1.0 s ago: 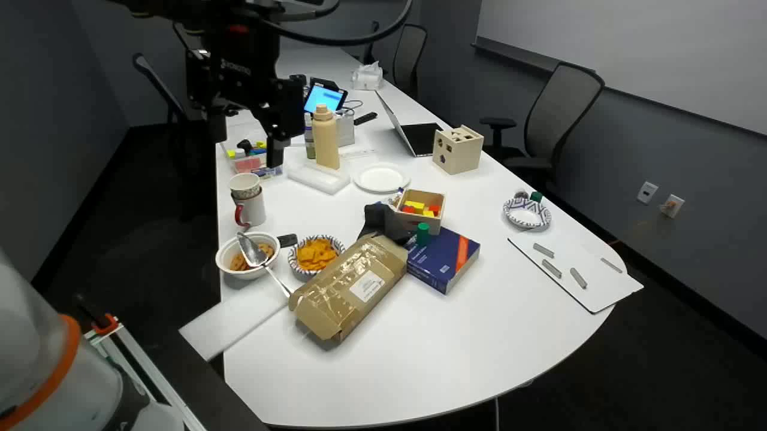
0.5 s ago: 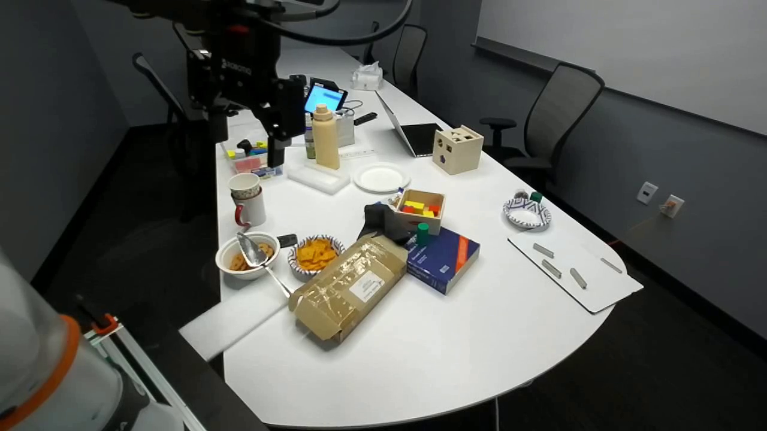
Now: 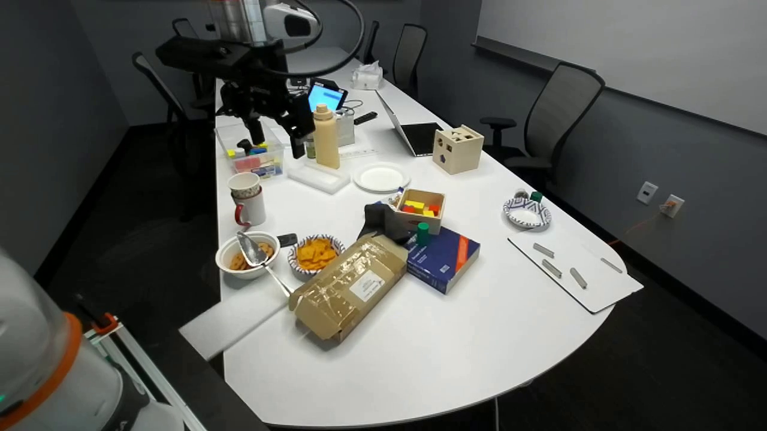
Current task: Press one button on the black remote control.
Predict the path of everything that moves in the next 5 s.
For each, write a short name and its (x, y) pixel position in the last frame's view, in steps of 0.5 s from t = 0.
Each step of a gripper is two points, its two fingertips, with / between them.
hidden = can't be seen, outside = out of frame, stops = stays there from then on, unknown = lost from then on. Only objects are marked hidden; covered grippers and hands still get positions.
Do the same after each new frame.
gripper: (300, 157)/(262, 146) (296, 182)/(265, 171) (302, 200)/(280, 190) (294, 208)/(288, 206) (287, 220)/(287, 220) (283, 225)/(282, 225) (286, 233)/(286, 233) (289, 234)/(288, 234) stops

